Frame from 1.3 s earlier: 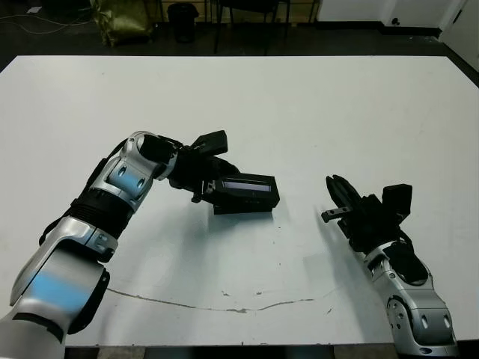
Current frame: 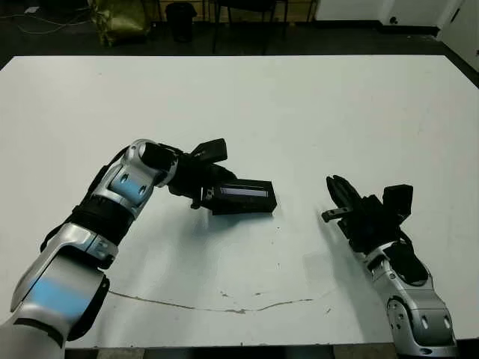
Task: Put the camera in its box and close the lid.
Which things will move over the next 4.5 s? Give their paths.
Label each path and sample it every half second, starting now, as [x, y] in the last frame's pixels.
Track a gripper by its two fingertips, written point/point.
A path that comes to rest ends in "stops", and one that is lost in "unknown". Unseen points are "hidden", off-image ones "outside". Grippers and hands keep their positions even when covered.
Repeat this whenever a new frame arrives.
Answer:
left gripper: [241, 207]/[239, 181] [240, 209]/[237, 181] [239, 215]/[231, 184] [242, 222]/[235, 184] [245, 230]/[239, 183] [239, 232]/[236, 182] [219, 170]/[185, 133] [195, 199]/[161, 152] [171, 228]/[137, 171] [156, 245]/[122, 182]
right gripper: [326, 221]/[334, 175] [326, 221]/[334, 175] [326, 221]/[334, 176] [326, 222]/[333, 177] [326, 223]/[332, 178] [325, 223]/[332, 178] [325, 223]/[332, 177] [319, 230]/[332, 184] [314, 238]/[331, 190] [311, 242]/[331, 194]

